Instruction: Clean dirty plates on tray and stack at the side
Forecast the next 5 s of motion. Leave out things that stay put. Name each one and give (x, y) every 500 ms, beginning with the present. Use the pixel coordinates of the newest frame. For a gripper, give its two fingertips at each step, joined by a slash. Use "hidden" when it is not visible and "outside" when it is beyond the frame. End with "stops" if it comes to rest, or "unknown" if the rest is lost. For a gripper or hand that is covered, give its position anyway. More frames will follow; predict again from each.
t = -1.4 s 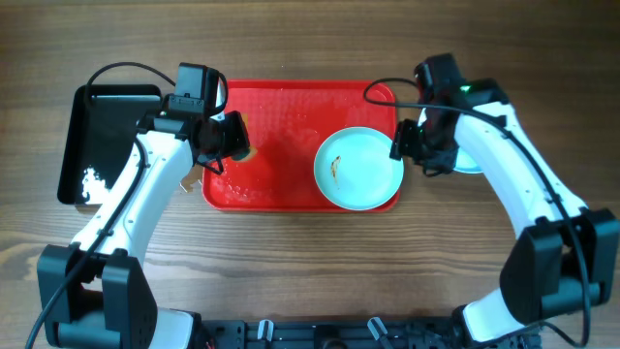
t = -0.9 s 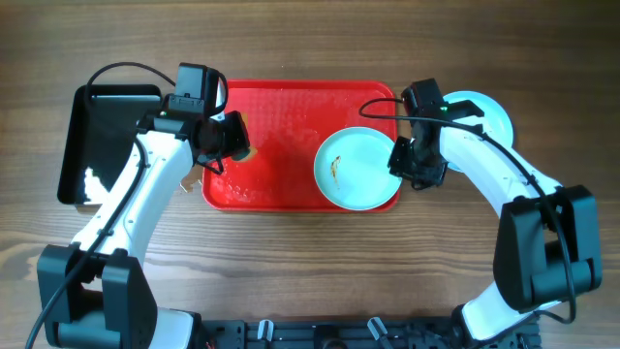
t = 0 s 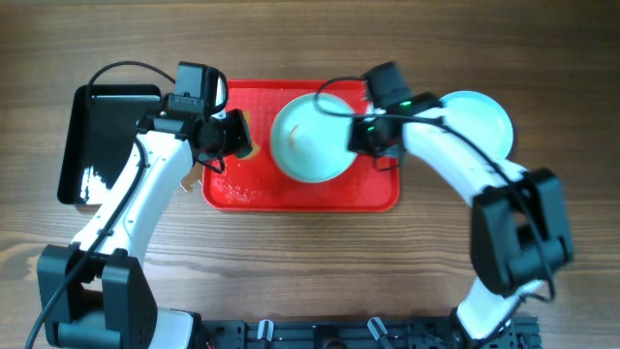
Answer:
light blue plate: (314, 138) (302, 146) (290, 155) (282, 160) (278, 163) (274, 167) (322, 117) (358, 82) (389, 66) (459, 104) (469, 132)
green and orange sponge: (243, 137) (259, 148) (275, 159) (273, 163) (259, 161) (245, 160) (243, 142) (246, 142) stops
robot's left gripper: (243, 138)/(243, 138) (267, 153)/(267, 153) (287, 166)/(287, 166) (241, 163)/(241, 163) (288, 152)/(288, 152) (234, 163)/(234, 163) (229, 133)/(229, 133) (251, 146)/(251, 146) stops
robot's right gripper: (354, 147)/(354, 147) (323, 166)/(323, 167) (326, 164)/(326, 164) (321, 169)/(321, 169) (327, 168)/(328, 168) (319, 172)/(319, 172) (362, 130)/(362, 130) (417, 60)/(417, 60) (409, 76)/(409, 75) (526, 118)/(526, 118) (491, 122)/(506, 135)

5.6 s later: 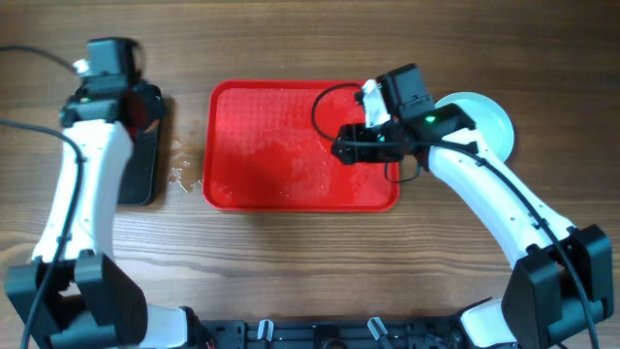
green and orange sponge: (144, 113) (125, 155) stops
robot's left gripper: (137, 112)/(137, 112) (107, 158)/(126, 141) (95, 159)/(131, 118) (100, 163)/(135, 122) (101, 163)/(136, 122) (101, 163)/(136, 122) (101, 163)/(136, 122) (101, 163)/(136, 122) (101, 163)/(136, 122) (161, 149)/(207, 136) (178, 171)/(225, 179)
robot's right gripper: (333, 151)/(361, 149) (321, 159)/(350, 155) (363, 184)/(409, 171) (381, 206)/(432, 194) (419, 176)/(469, 168) (413, 187)/(458, 170) (418, 184)/(464, 176) stops

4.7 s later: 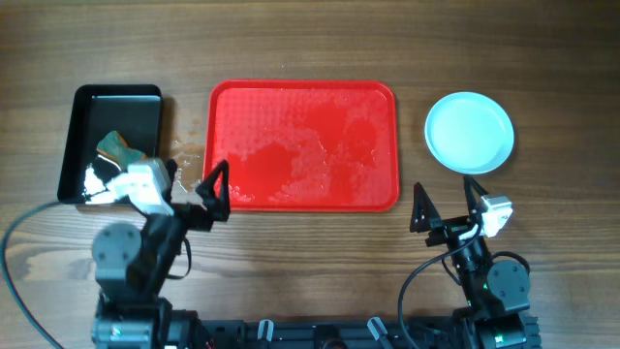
robot's left gripper: (175, 160)/(223, 161) (172, 177)/(220, 182) (162, 184)/(213, 185) (156, 184)/(209, 185) stops

